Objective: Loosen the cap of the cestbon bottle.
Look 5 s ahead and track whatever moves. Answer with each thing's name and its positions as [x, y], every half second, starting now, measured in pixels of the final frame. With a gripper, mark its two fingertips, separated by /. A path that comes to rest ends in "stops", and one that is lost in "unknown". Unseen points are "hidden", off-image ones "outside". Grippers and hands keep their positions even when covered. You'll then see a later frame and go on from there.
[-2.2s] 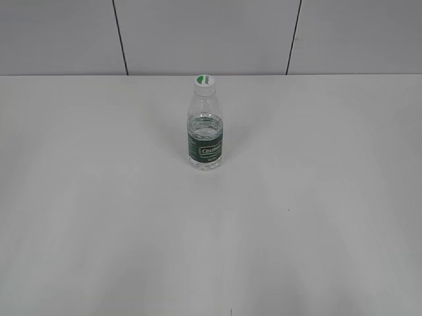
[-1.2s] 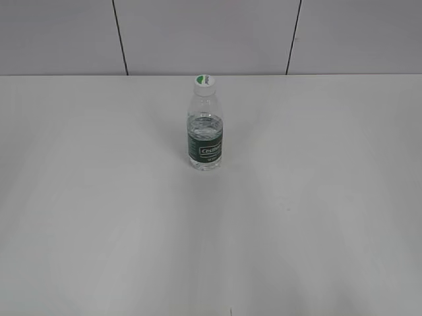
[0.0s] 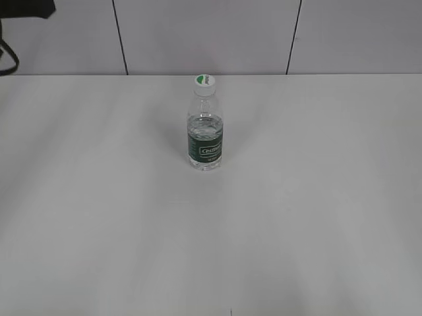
robot's left gripper: outside [64, 28]/[87, 43] [93, 64]/[110, 84] [110, 106]/[124, 122] [156, 119]/[168, 137] [176, 139]/[190, 154] [178, 141]/[192, 154] [201, 131]/[216, 145] [214, 125]/[229, 138] [216, 125]/[230, 137] [218, 126]/[230, 136]

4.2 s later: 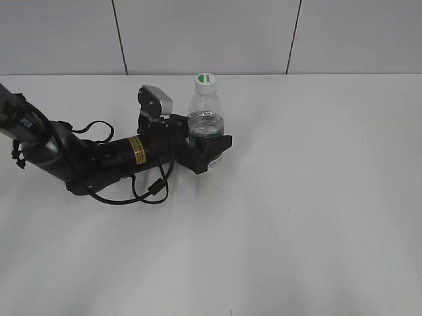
clear water bottle with green label: [206, 127] [208, 131] [211, 135] [214, 139] [203, 149] [192, 160] [189, 163] stops
white and green bottle cap: [206, 82] [209, 85] [212, 88] [215, 91] [204, 101] [193, 110] [188, 113] stops
robot's left gripper: [215, 125]/[230, 138] [216, 125]/[228, 136] [220, 128]/[231, 139] [229, 140]/[236, 157] [210, 155]/[217, 172] [204, 162]/[212, 179] stops
robot's right gripper: outside outside outside outside outside outside outside [398, 77]/outside outside [411, 2]/outside [355, 43]/[388, 39]

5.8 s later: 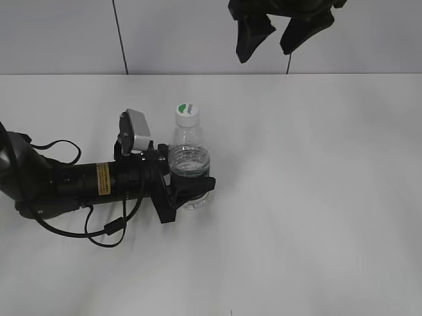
robot's right gripper: [246, 58]/[282, 51] [194, 77]/[234, 73] [171, 111]/[211, 106] [174, 115]/[213, 109] [174, 116]/[213, 108] [162, 108]/[201, 102] [167, 117]/[201, 108] [169, 115]/[201, 107] [169, 115]/[201, 107] [169, 118]/[201, 109] [174, 117]/[195, 111]

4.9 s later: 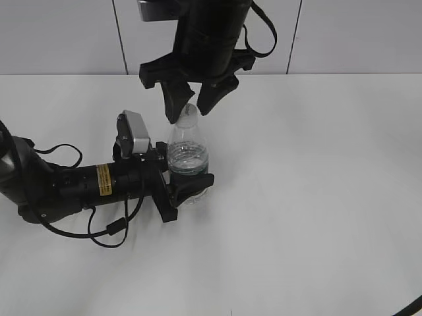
robot's right gripper: [173, 118]/[199, 110] [174, 118]/[192, 111] [177, 122]/[183, 108] [181, 124]/[176, 108] [182, 125]/[176, 108] [167, 119]/[176, 90] [157, 78]/[192, 65] [165, 99]/[203, 91] [166, 111]/[203, 102] [168, 120]/[198, 112] [174, 120]/[191, 112]

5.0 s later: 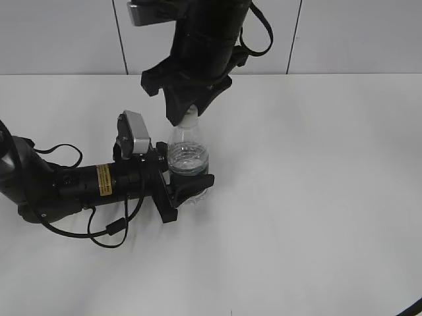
robot's right gripper: [174, 120]/[191, 112] [180, 124]/[184, 108] [185, 125]/[179, 108] [178, 133]/[179, 102] [165, 79]/[196, 59] [171, 102]/[209, 91] [167, 108]/[205, 98] [166, 119]/[203, 109] [175, 117]/[193, 112] [178, 120]/[190, 109] [188, 122]/[181, 106]

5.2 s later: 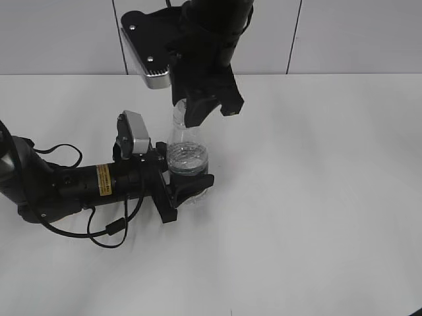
white and green bottle cap: [185, 109] [175, 81] [232, 43] [307, 43] [344, 121] [343, 143] [335, 153] [327, 164] stops
robot's left gripper: [204, 161]/[212, 179] [204, 161]/[212, 179] [204, 162]/[213, 179] [204, 162]/[213, 179] [204, 162]/[212, 179] [204, 162]/[212, 180] [204, 162]/[212, 180] [204, 162]/[212, 180] [204, 162]/[212, 180] [204, 162]/[212, 179] [201, 168]/[213, 189]
robot's right gripper: [190, 121]/[179, 105] [179, 95]/[168, 77] [226, 52]/[237, 36] [298, 51]/[315, 44] [337, 131]/[352, 127] [324, 165]/[337, 161] [321, 165]/[334, 161] [320, 166]/[336, 161] [318, 166]/[346, 159] [340, 133]/[371, 129] [342, 135]/[373, 130]

